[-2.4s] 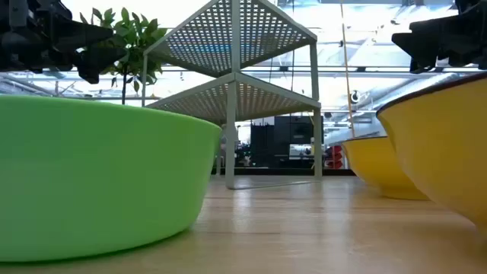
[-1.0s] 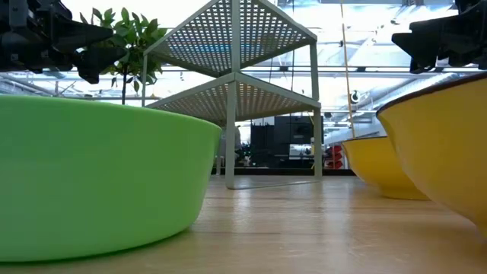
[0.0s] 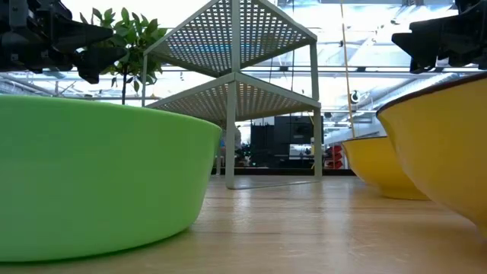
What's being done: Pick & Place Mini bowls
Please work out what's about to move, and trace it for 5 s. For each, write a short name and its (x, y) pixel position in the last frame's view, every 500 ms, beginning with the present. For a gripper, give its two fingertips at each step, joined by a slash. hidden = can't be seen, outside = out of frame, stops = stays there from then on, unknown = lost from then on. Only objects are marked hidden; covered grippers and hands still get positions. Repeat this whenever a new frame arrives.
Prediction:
robot's right gripper: (410, 43)/(396, 51) (410, 43)/(396, 51) (410, 43)/(395, 51) (410, 43)/(396, 51) (410, 43)/(395, 51) (410, 43)/(396, 51) (412, 16)/(397, 32) (411, 12)/(396, 29) (377, 41)/(382, 57) (412, 90)/(425, 96) (406, 130)/(421, 132)

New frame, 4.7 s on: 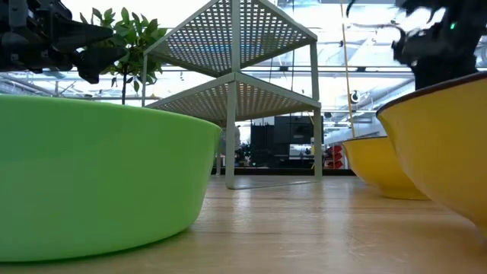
robot's right gripper: (418, 110)/(432, 113) (403, 144)/(418, 147) (400, 156)/(414, 159) (391, 152)/(404, 156) (393, 153)/(403, 156) (394, 153)/(403, 156) (399, 155)/(408, 157) stops

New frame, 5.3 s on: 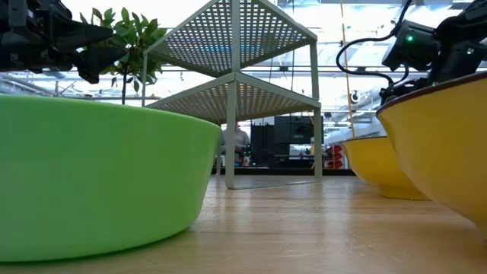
small yellow bowl: hidden hidden hidden hidden hidden (376, 156) (374, 147) (373, 134) (372, 124) (372, 114) (371, 105)
robot's right gripper: (398, 155)/(406, 157) (400, 155)/(404, 156) (401, 155)/(403, 156) (401, 155)/(402, 156) (392, 150)/(393, 151) (387, 140)/(387, 140) (383, 125)/(383, 126) (381, 115)/(382, 116) (381, 107)/(381, 107) (381, 101)/(381, 101) (381, 95)/(382, 96)

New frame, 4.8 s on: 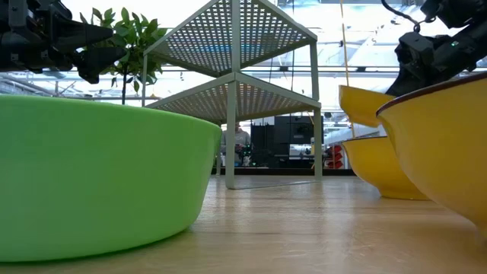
small yellow bowl: (371, 108) (370, 95) (364, 74) (357, 56) (353, 40) (351, 24) (351, 10) hidden hidden hidden hidden
robot's right gripper: (381, 97)/(382, 98) (379, 86)/(379, 87) (373, 76)/(374, 77) (366, 59)/(366, 60) (363, 46)/(363, 47) (361, 31)/(361, 32) (362, 17)/(362, 18) outside outside outside outside

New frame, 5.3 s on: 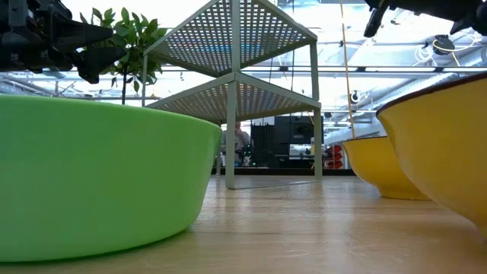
small yellow bowl: hidden hidden hidden hidden hidden hidden (267, 2) (275, 3) (281, 5) (281, 8) (278, 9)
robot's right gripper: outside outside outside outside outside outside (277, 7)/(277, 7) (292, 16)/(292, 16) (294, 16)/(295, 16) (291, 22)/(291, 22) (287, 24)/(289, 26)

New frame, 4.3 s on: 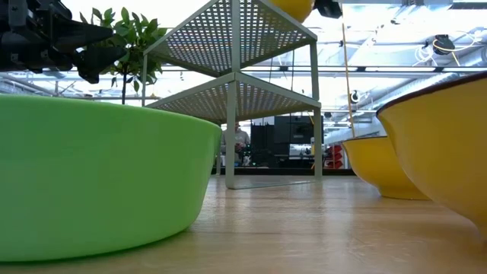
robot's right gripper: (293, 17)/(293, 18) (288, 23)/(288, 24) (286, 22)/(289, 27) (277, 10)/(283, 20) outside outside outside outside (398, 41)/(390, 55) (416, 106)/(410, 112) (406, 132)/(402, 135)

